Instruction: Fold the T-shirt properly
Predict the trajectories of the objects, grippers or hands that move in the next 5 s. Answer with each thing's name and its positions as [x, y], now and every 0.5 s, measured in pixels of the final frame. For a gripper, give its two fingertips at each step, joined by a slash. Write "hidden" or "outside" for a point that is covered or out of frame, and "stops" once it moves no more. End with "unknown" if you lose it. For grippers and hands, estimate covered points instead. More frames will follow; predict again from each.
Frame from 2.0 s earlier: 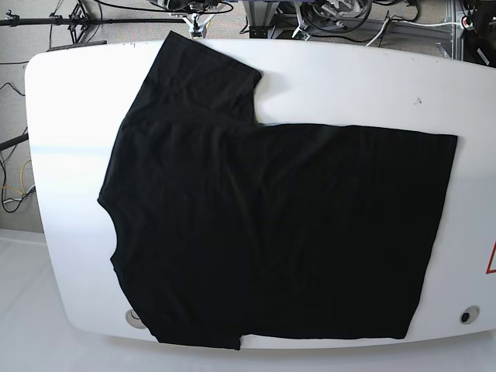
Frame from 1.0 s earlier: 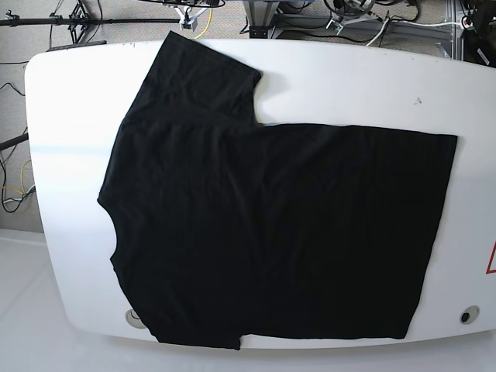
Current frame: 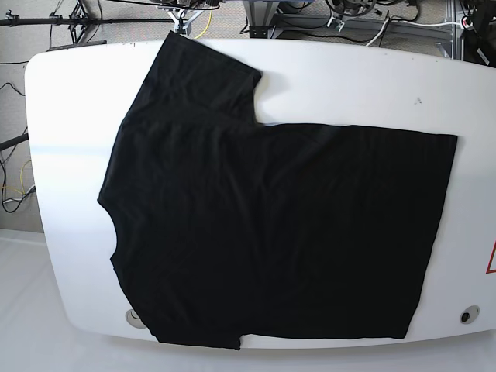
robot's left gripper: [342, 9]/[342, 8] outside outside outside outside outside outside [404, 21]/[403, 20] [412, 55]/[407, 51] [421, 89]/[408, 80] [429, 110]/[411, 99]
robot's right gripper: [200, 1]/[199, 1] outside outside outside outside outside outside [120, 11]/[119, 11] [123, 21]/[121, 22] [120, 38]/[116, 39] [118, 75]/[114, 76]

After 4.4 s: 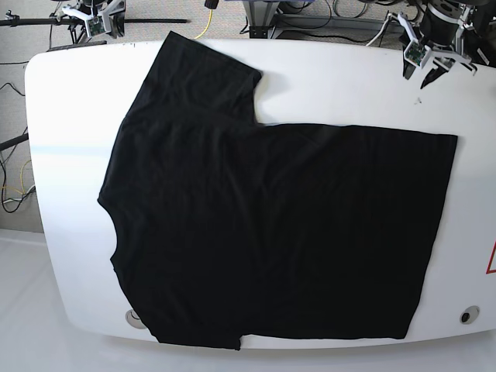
robot's left gripper: [418, 79]/[407, 71] [429, 110]/[411, 99] [427, 111]/[409, 99] [431, 116]/[413, 104] [437, 125]/[419, 113] [450, 141]/[432, 126] [463, 143]/[446, 128] [464, 137]/[449, 121] [441, 139]/[427, 123] [440, 147]/[426, 131] [439, 145]/[425, 129]
robot's right gripper: [120, 32]/[116, 33] [119, 72]/[114, 73] [116, 71]/[108, 73] [127, 69]/[103, 74] [149, 64]/[127, 71] [152, 63]/[130, 71] [147, 60]/[125, 68] [156, 68]/[134, 76] [165, 66]/[144, 78] [167, 83]/[147, 97] [178, 72]/[158, 85]

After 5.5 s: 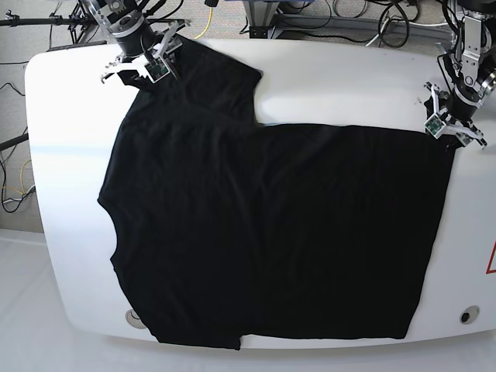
robot's left gripper: [439, 145]/[426, 129] [438, 152]/[425, 136] [440, 151]/[427, 135] [442, 151]/[429, 134] [437, 148]/[428, 135] [427, 139]/[425, 136] [439, 148]/[431, 137] [447, 151]/[433, 134] [456, 157]/[440, 141] [439, 144]/[439, 144] [458, 157]/[441, 142]

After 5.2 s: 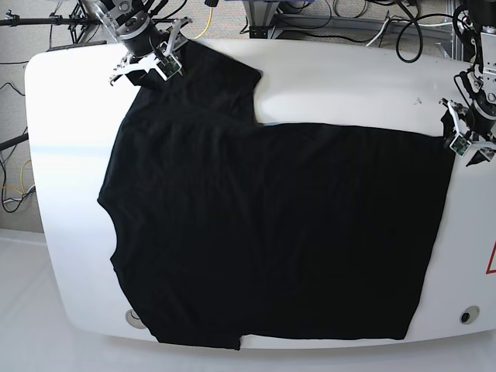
robot's left gripper: [464, 164]/[445, 148] [463, 181]/[445, 167] [454, 189]/[435, 173] [446, 171]/[430, 155] [453, 173]/[437, 156] [450, 168]/[432, 154] [443, 158]/[426, 143] [438, 153]/[422, 138] [442, 153]/[426, 138] [439, 156]/[422, 140] [438, 161]/[422, 145]

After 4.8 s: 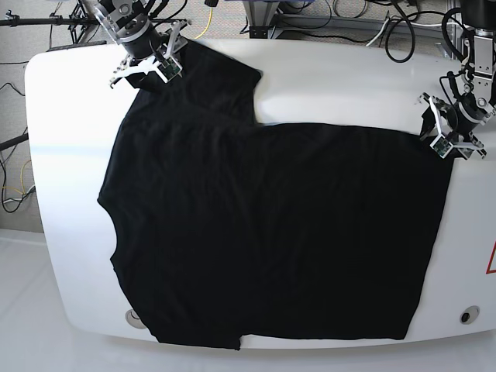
robot's left gripper: [439, 157]/[422, 141] [436, 165]/[419, 148] [434, 157]/[423, 146] [431, 159]/[427, 155] [437, 164]/[419, 147] [442, 166]/[426, 151] [434, 164]/[419, 150] [446, 156]/[431, 144] [457, 144]/[441, 132] [449, 146]/[433, 134] [435, 159]/[416, 149]

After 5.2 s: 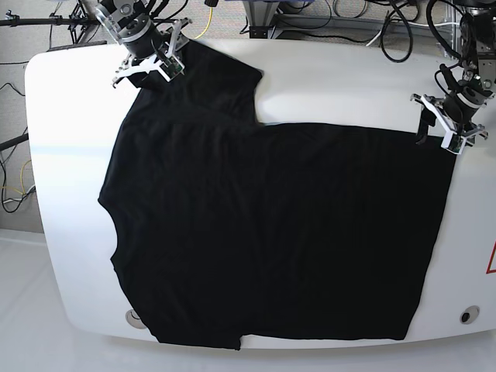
robot's left gripper: [438, 154]/[419, 144] [440, 143]/[421, 134] [431, 138]/[413, 128] [422, 138]/[403, 128] [451, 153]/[432, 145] [484, 163]/[467, 162] [467, 151]/[451, 151] [458, 156]/[442, 156] [453, 158]/[437, 158] [440, 159]/[439, 159] [440, 159]/[439, 159]
robot's right gripper: [181, 76]/[160, 92] [181, 75]/[161, 91] [181, 76]/[161, 92] [169, 86]/[149, 101] [172, 91]/[148, 108] [176, 92]/[147, 112] [174, 92]/[145, 112] [178, 88]/[150, 109] [178, 90]/[150, 112] [161, 96]/[132, 115] [144, 116]/[111, 129]

